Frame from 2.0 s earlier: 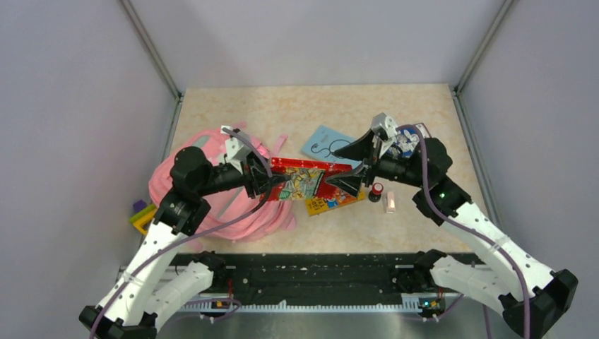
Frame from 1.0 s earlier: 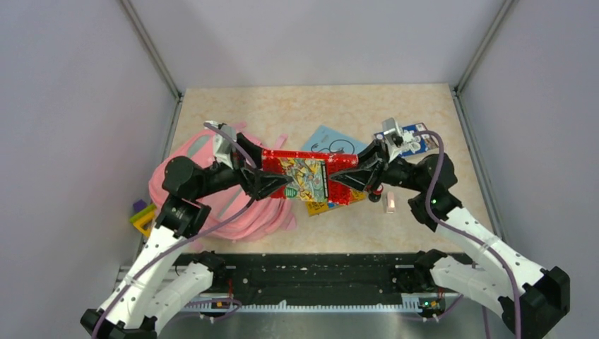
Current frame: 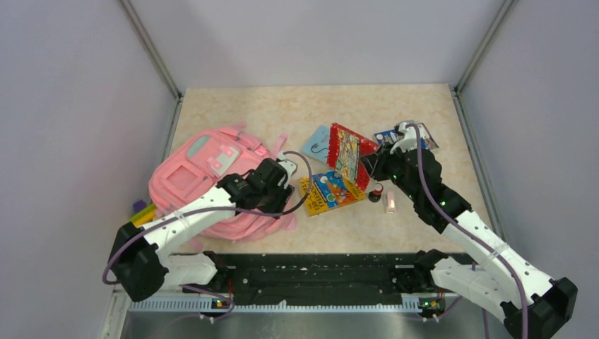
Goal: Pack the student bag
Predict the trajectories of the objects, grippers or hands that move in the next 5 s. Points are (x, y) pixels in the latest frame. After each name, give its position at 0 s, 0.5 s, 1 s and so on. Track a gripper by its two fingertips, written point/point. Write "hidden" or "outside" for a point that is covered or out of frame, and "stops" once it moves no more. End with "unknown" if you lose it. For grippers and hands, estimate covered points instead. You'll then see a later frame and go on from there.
red book: (352, 155) (352, 158) (338, 169) (302, 187) (269, 181) (246, 176) stops
robot's left gripper: (268, 204)/(282, 211) (265, 207)/(274, 212) (266, 190)/(266, 190) (241, 157)/(241, 157) (241, 158)/(241, 158) (245, 159)/(245, 159) (245, 160)/(245, 160) (244, 160)/(244, 160) (248, 161)/(248, 161) stops
robot's right gripper: (362, 156)/(366, 155) (363, 157)/(367, 156) (350, 167)/(353, 167) (314, 184)/(316, 185) (265, 164)/(267, 165) (248, 169)/(250, 170) (252, 164)/(271, 165) (306, 152)/(332, 154) (391, 151)/(409, 164) (401, 151)/(411, 166) (400, 144)/(406, 154)

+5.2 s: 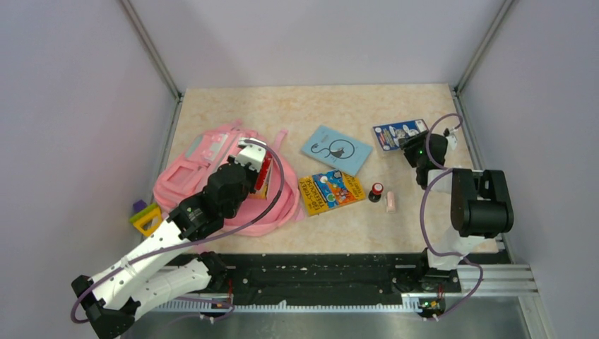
dark blue book: (402, 136) (401, 127) (401, 118) (402, 108) (402, 102) (402, 101) (402, 100) (386, 103) (362, 109) (344, 114) (344, 114)
robot's left gripper: (252, 163)/(252, 163) (252, 163)/(252, 163) (253, 163)/(253, 163) (253, 163)/(253, 163) (253, 163)/(253, 163) (273, 151)/(295, 163) (303, 141)/(324, 146) (309, 135)/(328, 138) (308, 121)/(326, 122) (300, 122)/(316, 120) (315, 117)/(330, 114)
robot's right gripper: (401, 140)/(406, 149) (400, 135)/(403, 141) (405, 122)/(406, 124) (402, 118)/(404, 123) (404, 112)/(404, 112) (414, 104)/(420, 111) (422, 94)/(435, 102) (407, 97)/(418, 101) (371, 116)/(379, 115) (362, 124)/(370, 127) (360, 121)/(368, 127)

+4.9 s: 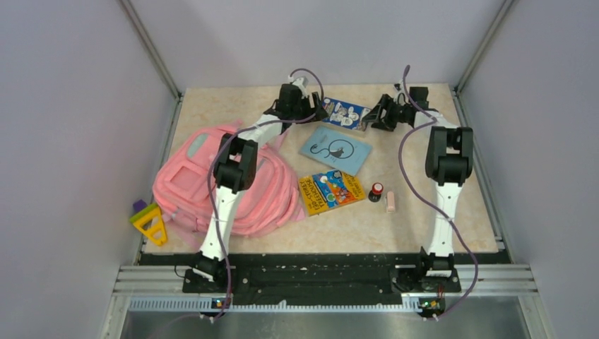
dark blue book: (345, 114) (339, 116) (330, 118) (325, 118) (324, 125) (317, 140) (318, 139) (318, 139) (339, 144) (350, 149) (351, 151)
robot's left gripper: (312, 118)/(327, 115) (314, 118)/(325, 113) (321, 122)/(322, 121) (319, 111)/(320, 111) (311, 124)/(312, 125) (297, 151)/(297, 152) (293, 153)/(293, 154) (257, 144)/(268, 153) (254, 167)/(274, 172) (269, 204)/(285, 213) (266, 200)/(284, 209)
robot's right gripper: (361, 121)/(369, 127) (353, 121)/(361, 126) (342, 125)/(350, 130) (360, 125)/(371, 131) (371, 118)/(381, 110) (346, 153)/(352, 134) (335, 150)/(335, 146) (339, 146)/(341, 144) (355, 153)/(359, 153) (363, 157)/(367, 156) (364, 158)/(367, 158)

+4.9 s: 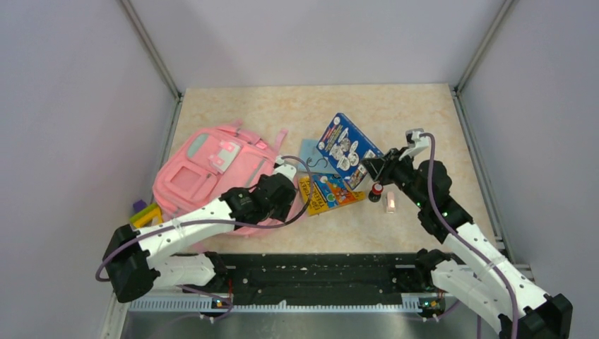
dark blue book: (351, 151) (352, 151) (352, 151) (349, 153) (328, 170) (292, 186) (267, 182) (255, 176) hidden hidden hidden
robot's left gripper: (267, 201)/(284, 209) (264, 200)/(281, 208) (264, 197)/(280, 205) (271, 192)/(271, 192) (247, 164)/(247, 164) (240, 161)/(240, 161) (243, 161)/(243, 161) (246, 163)/(246, 163) (248, 164)/(248, 164) (251, 165)/(251, 165) (277, 173)/(293, 183)
robot's right gripper: (364, 158)/(367, 157) (364, 159)/(368, 158) (365, 159)/(369, 158) (364, 160)/(368, 160) (348, 173)/(351, 174) (308, 189)/(311, 190) (282, 180)/(284, 180) (270, 169)/(273, 170) (250, 165)/(255, 165) (263, 178)/(283, 172) (324, 167)/(348, 162)

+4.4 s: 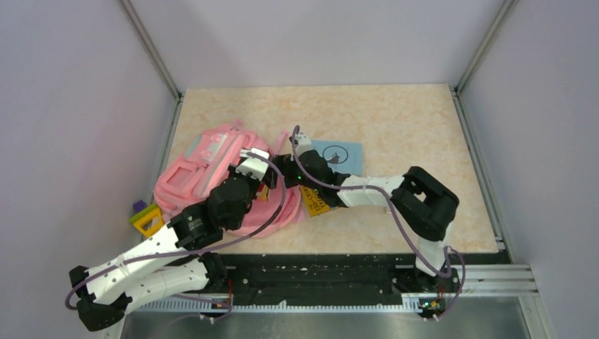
light blue book with cat drawing: (330, 157) (330, 157) (330, 157) (330, 156) (326, 150) (322, 144) (316, 141) (319, 149) stops
yellow illustrated book: (331, 191) (332, 191) (333, 190) (333, 189) (332, 185) (330, 180) (328, 180) (325, 178) (322, 185) (316, 204) (309, 215)
robot's left gripper: (250, 165)/(250, 165) (272, 173)/(283, 180) (309, 194)/(328, 201) (304, 206)/(324, 206) (310, 206)/(327, 204) (310, 207)/(326, 205) (309, 208)/(324, 207) (306, 204)/(322, 207) (294, 186)/(313, 195) (300, 183)/(316, 201) (311, 206)/(313, 210)
robot's right gripper: (260, 177)/(280, 172) (317, 167)/(340, 161) (343, 182)/(365, 180) (338, 187)/(358, 184) (337, 181)/(355, 179) (335, 167)/(349, 165) (335, 172)/(345, 170) (339, 176)/(340, 175) (341, 180)/(342, 179) (338, 196)/(338, 194) (334, 203)/(334, 184)

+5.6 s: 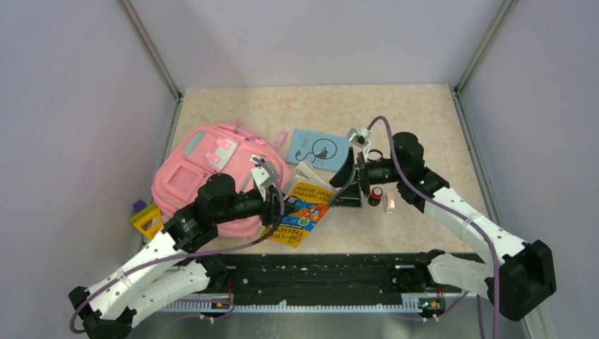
yellow illustrated book: (302, 207) (301, 212) (331, 173) (357, 166) (367, 164) (365, 164) (342, 172) (304, 186) (276, 181) (255, 178) (251, 179)
robot's left gripper: (297, 203)/(299, 207) (299, 204)/(301, 207) (263, 172)/(287, 186) (270, 190)/(295, 202) (264, 187)/(288, 198) (251, 181)/(274, 190) (243, 176)/(248, 178) (235, 167)/(236, 167) stops
robot's right gripper: (327, 203)/(326, 186) (310, 207)/(308, 198) (339, 167)/(342, 165) (374, 160)/(378, 159) (376, 162)/(380, 161) (375, 161)/(379, 161) (355, 168)/(359, 168) (317, 181)/(319, 181) (287, 170)/(289, 170) (251, 170)/(253, 171) (261, 173)/(281, 171)

